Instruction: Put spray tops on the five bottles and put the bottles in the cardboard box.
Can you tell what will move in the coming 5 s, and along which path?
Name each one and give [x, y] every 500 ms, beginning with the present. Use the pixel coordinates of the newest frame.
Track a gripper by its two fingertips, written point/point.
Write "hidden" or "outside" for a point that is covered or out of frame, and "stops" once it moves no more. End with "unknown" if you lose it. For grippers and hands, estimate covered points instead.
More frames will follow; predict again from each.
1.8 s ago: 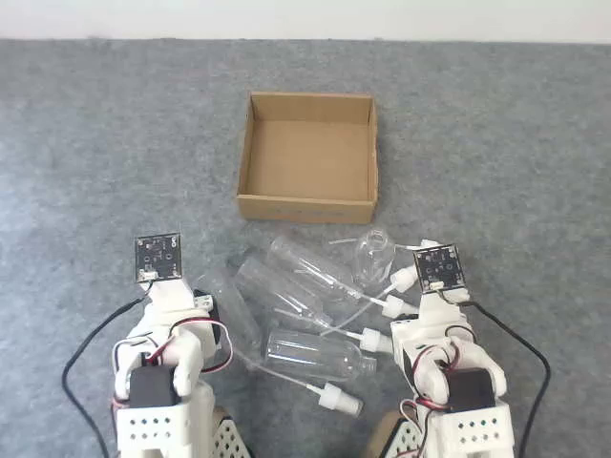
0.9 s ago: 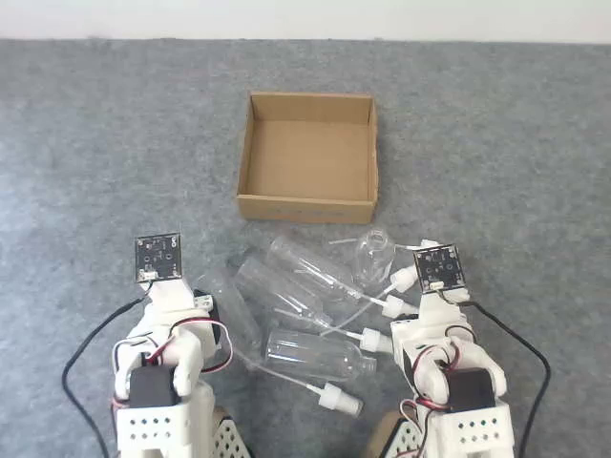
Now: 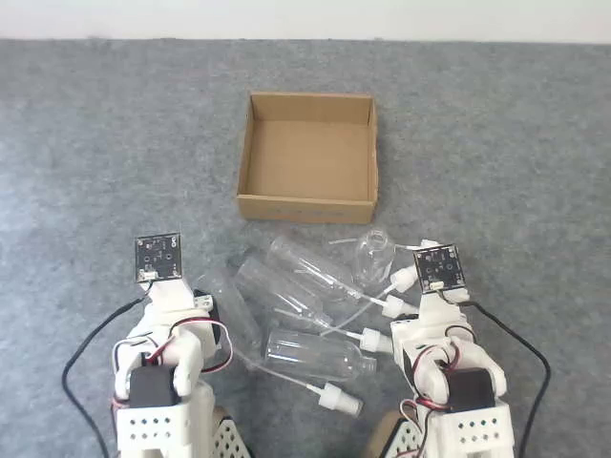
clear plastic bottle: [374, 258] [374, 258] [374, 258] [374, 258] [374, 258] [374, 258] [374, 258] [373, 258] [373, 258] [378, 257] [391, 254]
left gripper: [170, 291]/[198, 290] [170, 291]/[198, 290] [174, 284]/[194, 283] [171, 280]/[187, 279] [163, 279]/[192, 277] [162, 278]/[210, 275] stops
right gripper: [405, 313]/[425, 305] [405, 313]/[425, 305] [413, 291]/[431, 289] [418, 270]/[435, 269] [403, 262]/[433, 248] [373, 263]/[420, 239] [358, 260]/[405, 239] [354, 260]/[400, 241] [351, 259]/[396, 243] [355, 258]/[399, 244] [370, 258]/[412, 244]

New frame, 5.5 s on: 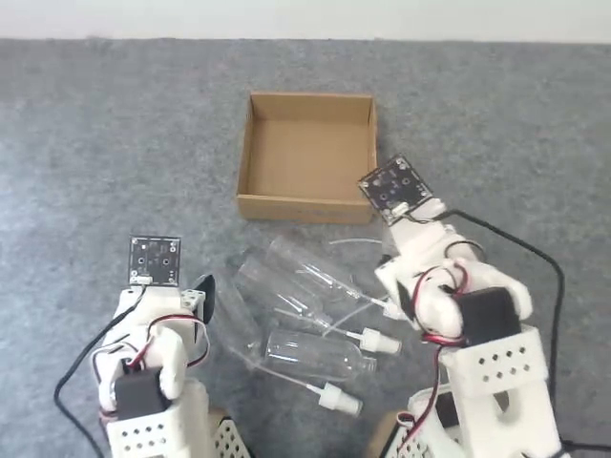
clear plastic bottle: [405, 251] hidden hidden hidden hidden hidden hidden hidden hidden [466, 309] [474, 305]
right gripper: [385, 258]/[426, 243] [445, 276]/[483, 257] [473, 304]/[509, 284] [474, 314]/[509, 293] [469, 319]/[504, 297] [465, 323]/[500, 300] [464, 326]/[499, 302] [462, 329]/[497, 305] [458, 331]/[493, 307] [458, 331]/[495, 307] [464, 327]/[504, 304]

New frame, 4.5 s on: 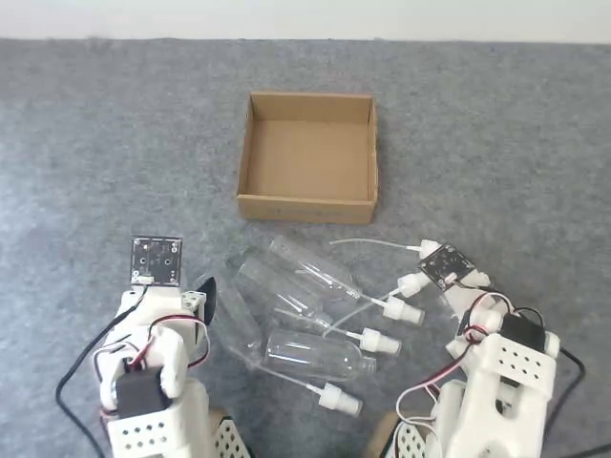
clear plastic bottle: [466, 309] [474, 305] [480, 301] hidden hidden hidden [453, 250] [487, 218] [528, 227] [554, 240] [582, 254]
left gripper: [164, 279]/[213, 277] [164, 279]/[213, 277] [164, 279]/[213, 277] [164, 279]/[213, 277] [164, 279]/[213, 277] [164, 279]/[213, 277] [164, 279]/[213, 277] [164, 279]/[213, 277] [158, 255]/[205, 259] [210, 248]/[255, 268] [282, 260]/[320, 293]
right gripper: [458, 331]/[495, 307] [464, 327]/[504, 304] [464, 323]/[508, 305] [461, 327]/[506, 308] [456, 330]/[502, 309] [450, 314]/[495, 294] [436, 268]/[478, 253] [455, 239]/[510, 236] [496, 236]/[547, 246] [524, 239]/[570, 259] [550, 248]/[595, 274]

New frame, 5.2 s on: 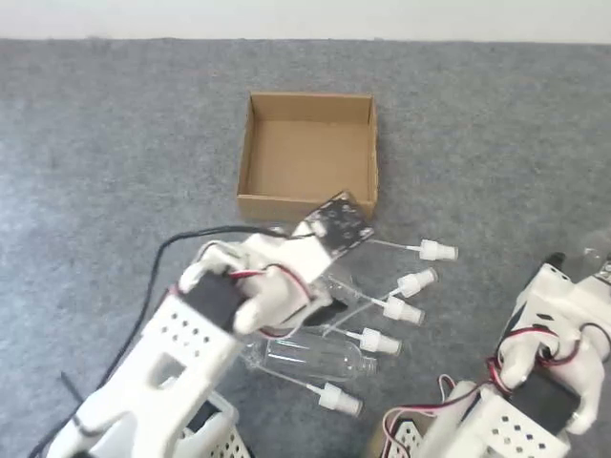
white spray top with tube: [417, 248] [417, 248] [417, 248] [418, 245] [419, 238] stops
left gripper: [314, 268]/[347, 306] [357, 284]/[382, 326] [376, 290]/[400, 335] [379, 282]/[403, 324] [384, 274]/[406, 312] [381, 277]/[402, 313] [381, 280]/[404, 315] [386, 281]/[404, 315] [393, 281]/[408, 316] [394, 288]/[406, 324] [401, 299]/[409, 318]

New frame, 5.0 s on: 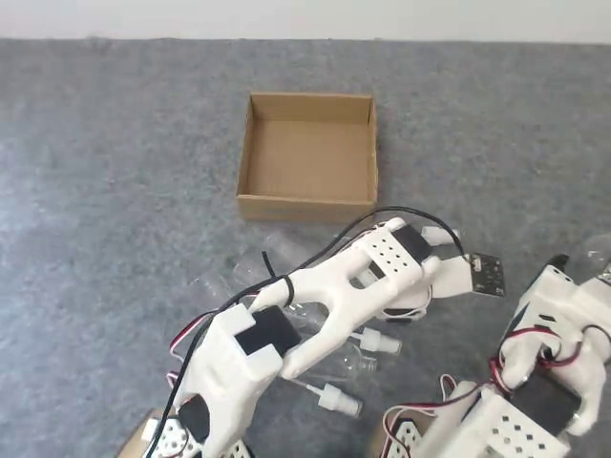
clear plastic bottle: [595, 263] [595, 263] [595, 263] [592, 261] [575, 247] [537, 229] [469, 205] [384, 197] [337, 224] [297, 255] [287, 263]
white spray top with tube: hidden hidden hidden hidden [390, 180] [359, 138] [262, 101] [194, 125] [169, 148] [148, 177] [198, 186]
clear plastic bottle: [306, 263] [306, 263] [300, 260] [300, 260] hidden [343, 261] stops
left gripper: [401, 299]/[409, 318] [403, 299]/[411, 315] [394, 260]/[404, 272] [400, 225]/[411, 238] [391, 176]/[406, 189] [355, 118]/[383, 130] [254, 78]/[292, 85] [178, 104]/[220, 105] [148, 134]/[189, 123] [126, 167]/[170, 152] [178, 174]/[219, 166]
right gripper: [568, 256]/[608, 284] [568, 256]/[608, 284] [568, 256]/[608, 284] [565, 254]/[606, 282] [544, 245]/[590, 267] [507, 228]/[557, 243] [436, 208]/[494, 209] [356, 200]/[411, 188] [308, 227]/[356, 199] [269, 264]/[309, 227] [260, 273]/[296, 235]

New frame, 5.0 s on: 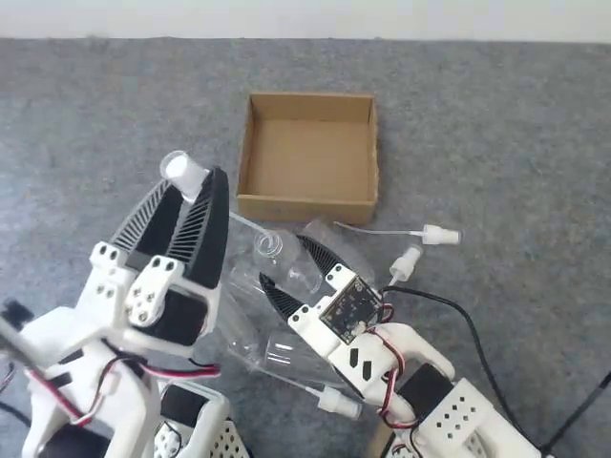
clear plastic bottle: [287, 263] [288, 267] [289, 267] [289, 267] [290, 267] [291, 268] [293, 272] [295, 276] [294, 276] [296, 275] [307, 276]
white spray top with tube: [198, 186] [209, 188] [246, 199] [267, 238] [272, 241] [280, 246] [295, 260] [302, 273] [302, 274] [301, 273] [307, 270]
left gripper: [178, 174]/[219, 166] [191, 173]/[230, 167] [230, 184]/[267, 182] [207, 181]/[264, 182] [176, 184]/[237, 180] [211, 202]/[266, 208] [232, 208]/[286, 221] [242, 214]/[295, 229] [195, 206]/[250, 210] [148, 195]/[204, 188] [155, 189]/[208, 183]
right gripper: [260, 273]/[296, 235] [262, 277]/[297, 239] [262, 277]/[298, 239] [262, 276]/[299, 239] [263, 274]/[301, 239] [263, 273]/[302, 239] [264, 277]/[300, 241] [266, 283]/[298, 244] [265, 281]/[297, 245] [267, 277]/[300, 245] [277, 279]/[312, 248]

